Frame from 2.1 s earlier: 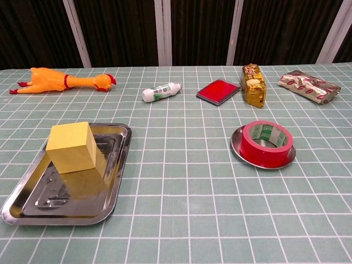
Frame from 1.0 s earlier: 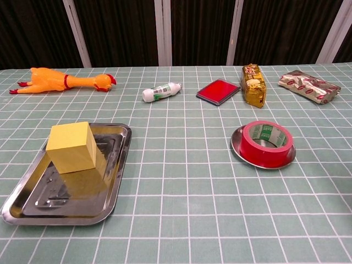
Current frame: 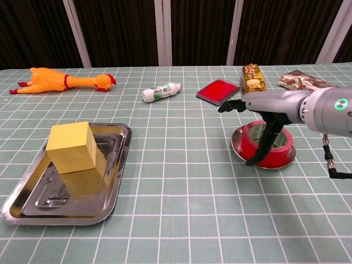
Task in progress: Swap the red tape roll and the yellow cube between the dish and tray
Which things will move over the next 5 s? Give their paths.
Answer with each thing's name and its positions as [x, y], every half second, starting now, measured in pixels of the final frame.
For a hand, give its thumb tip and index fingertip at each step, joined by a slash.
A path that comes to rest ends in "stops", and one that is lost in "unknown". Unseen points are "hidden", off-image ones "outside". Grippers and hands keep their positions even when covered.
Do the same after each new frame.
red tape roll: [266, 144] [266, 144] [266, 144] [268, 147] [263, 141] [226, 122] [191, 126] [187, 134] stops
right robot hand: [247, 164]/[219, 111] [258, 160]/[231, 111] [262, 159]/[235, 112] [264, 161]/[240, 123] [259, 154]/[240, 123] [220, 134]/[204, 104] [185, 140]/[169, 104] [228, 130]/[206, 76] [275, 109]/[251, 45] outside outside

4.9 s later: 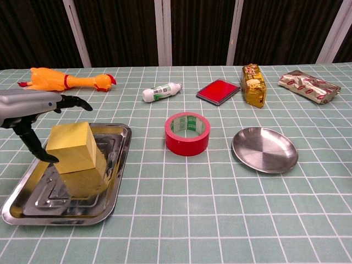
red tape roll: [187, 134] [187, 134] [187, 134] [187, 134] [187, 134] [187, 134] [187, 134] [187, 134] [187, 134] [188, 142] [145, 103]
yellow cube: [73, 147] [72, 146] [101, 128] [147, 156] [162, 168] [161, 168] [161, 168] [161, 168] [162, 169] stops
left robot hand: [57, 161]/[91, 109] [69, 154]/[96, 120] [95, 138]/[124, 102] [140, 169]/[172, 131] [162, 156]/[197, 109] [175, 133]/[209, 83] [185, 140]/[213, 100] [180, 147]/[207, 111] [187, 156]/[213, 123] [190, 161]/[212, 134] [147, 123]/[173, 92]

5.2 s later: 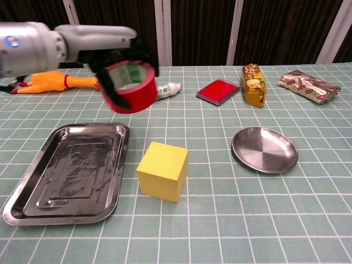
red tape roll: [128, 87] [70, 130] [70, 149] [71, 153] stops
yellow cube: [163, 171] [163, 171] [163, 171] [163, 171] [163, 171] [163, 171] [164, 174] [174, 171] [221, 127] [250, 128] [261, 133]
left robot hand: [130, 108]/[157, 75] [68, 150]/[98, 119] [68, 150]/[105, 110] outside outside outside outside outside outside outside outside
right robot hand: outside outside outside outside [230, 188]/[182, 106] [160, 195]/[122, 122] [153, 193]/[123, 134] [165, 186]/[139, 139] [212, 138]/[188, 97] [246, 137]/[221, 99] [262, 132]/[237, 88]

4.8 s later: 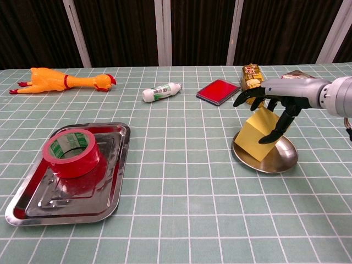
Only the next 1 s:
right robot hand: [260, 142]/[234, 106] [267, 117]/[242, 62] outside

